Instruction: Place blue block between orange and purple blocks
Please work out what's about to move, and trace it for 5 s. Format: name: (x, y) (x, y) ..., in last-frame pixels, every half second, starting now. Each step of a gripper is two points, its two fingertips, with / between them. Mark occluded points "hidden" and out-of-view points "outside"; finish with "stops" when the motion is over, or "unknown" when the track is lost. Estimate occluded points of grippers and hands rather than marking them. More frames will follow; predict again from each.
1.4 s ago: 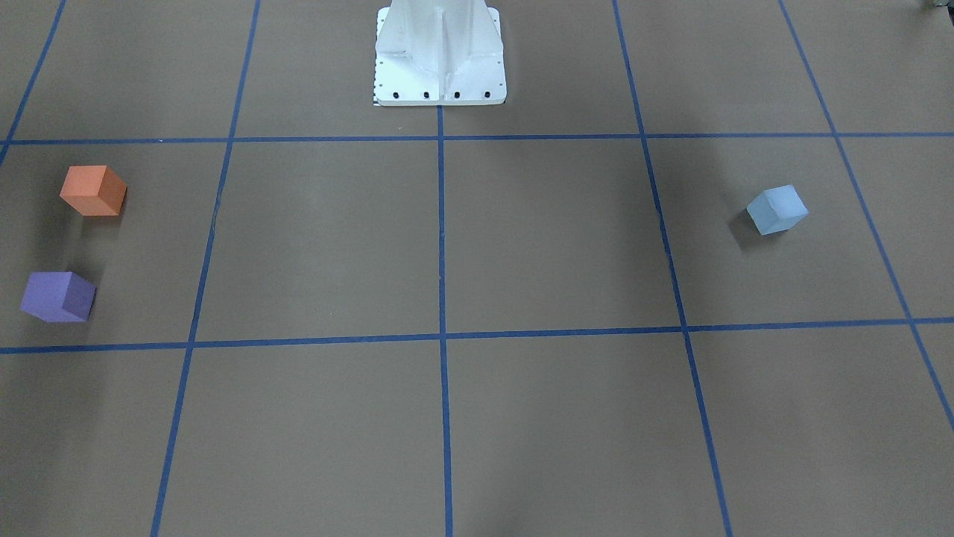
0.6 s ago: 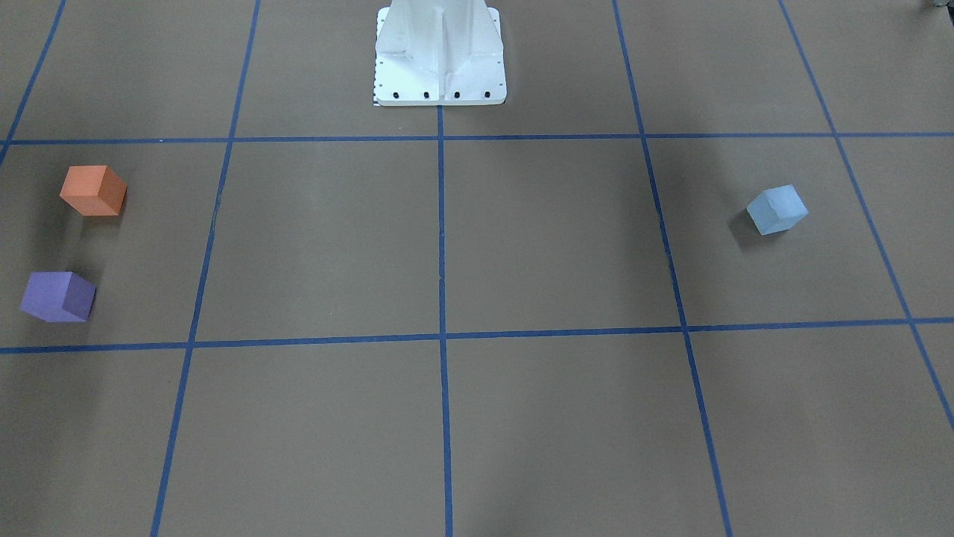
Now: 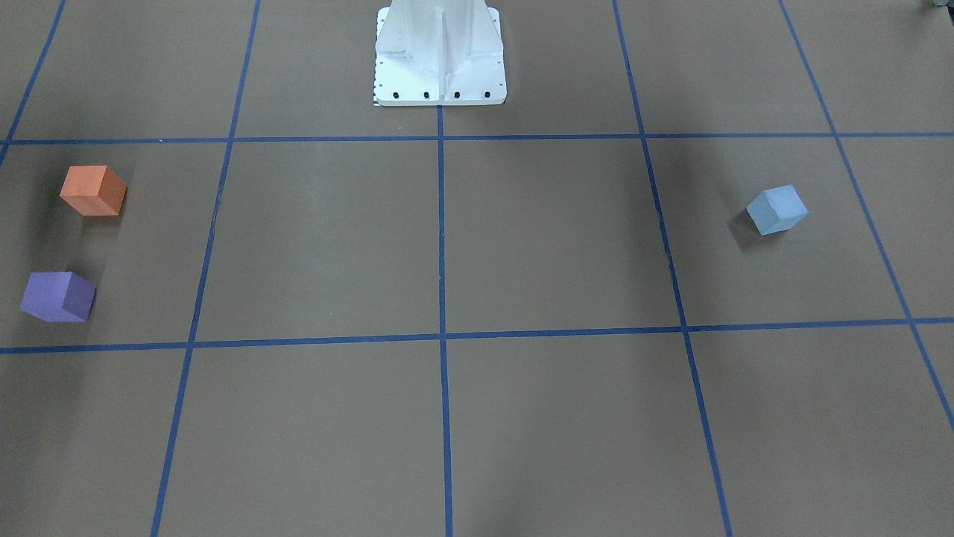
light blue block: (777, 209) (777, 209) (777, 209) (777, 209) (777, 209) (777, 209) (777, 209) (777, 209) (777, 209) (771, 212) (752, 223)
robot's left gripper: outside outside outside (931, 214)/(879, 208) (835, 222)/(788, 224) (827, 220)/(780, 221) (812, 210)/(766, 214) (803, 199)/(759, 205) (786, 198)/(742, 205) (786, 199)/(743, 207) (775, 208)/(742, 213)

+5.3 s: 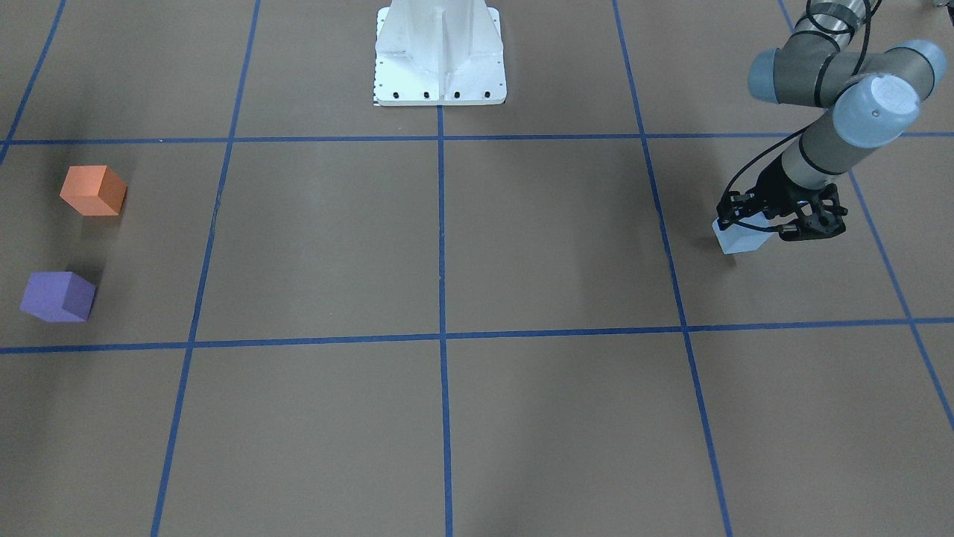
light blue block: (741, 230) (612, 222) (492, 218) (391, 223) (378, 226) (372, 228) (367, 230) stops
robot's left gripper: (749, 223)/(721, 225) (648, 232)/(617, 228) (505, 207)/(474, 202) (406, 217)/(376, 213) (381, 221)/(351, 217) (390, 215)/(339, 209) (425, 192)/(370, 185) (558, 184)/(502, 176) (631, 204)/(574, 200) (643, 207)/(586, 205) (643, 208)/(586, 206)
robot's right gripper: outside outside outside outside outside outside (60, 206)/outside (240, 224)/(185, 233) (360, 215)/(308, 224) (389, 232)/(338, 240) (392, 236)/(342, 243)

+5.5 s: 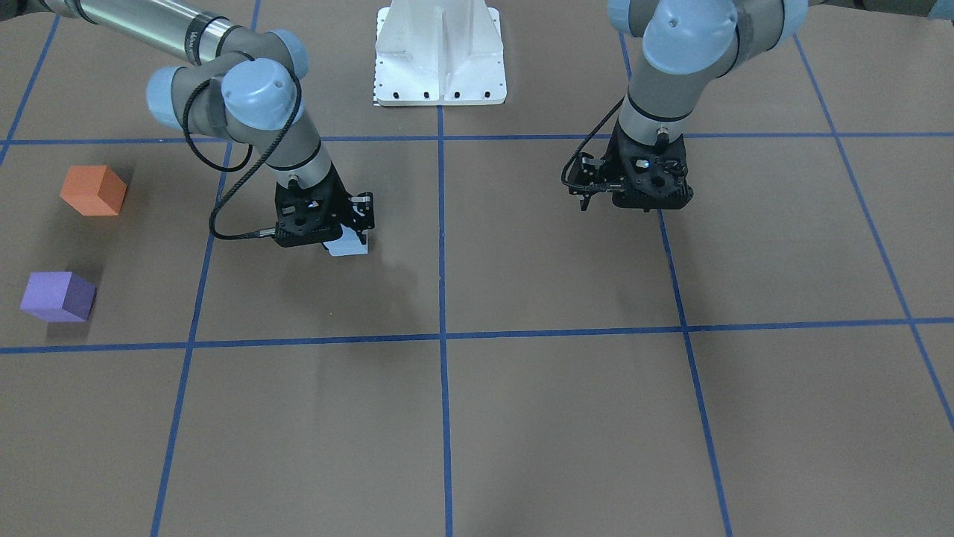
light blue block: (346, 231) (248, 233) (136, 228) (90, 228) (73, 229) (70, 232) (70, 237) (71, 241) (73, 244) stops
robot's right gripper: (364, 241)/(332, 246) (266, 241)/(232, 245) (145, 238)/(110, 240) (99, 236)/(64, 235) (90, 239)/(55, 238) (87, 242)/(52, 240) (86, 247)/(52, 245) (88, 253)/(54, 251) (91, 258)/(57, 257) (91, 259)/(57, 257) (99, 257)/(42, 254)

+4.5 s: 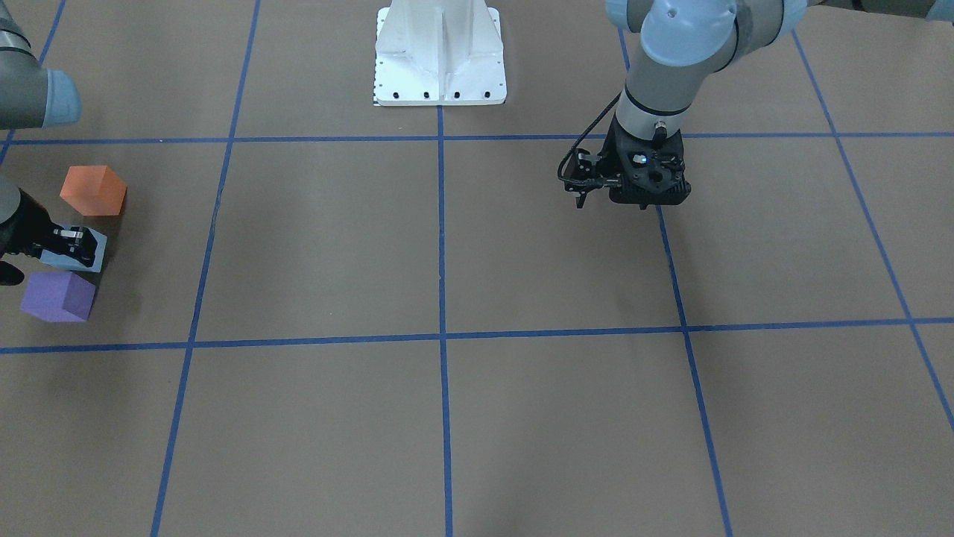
robot's left gripper: (639, 205)/(582, 203) (637, 203)/(580, 202) (639, 200)/(581, 199) (693, 201)/(633, 198) (856, 211)/(789, 200) outside outside outside outside outside outside
robot's right gripper: (91, 259)/(57, 257) (99, 257)/(43, 254) (96, 245)/(36, 244) (23, 230)/outside outside outside outside outside outside outside outside

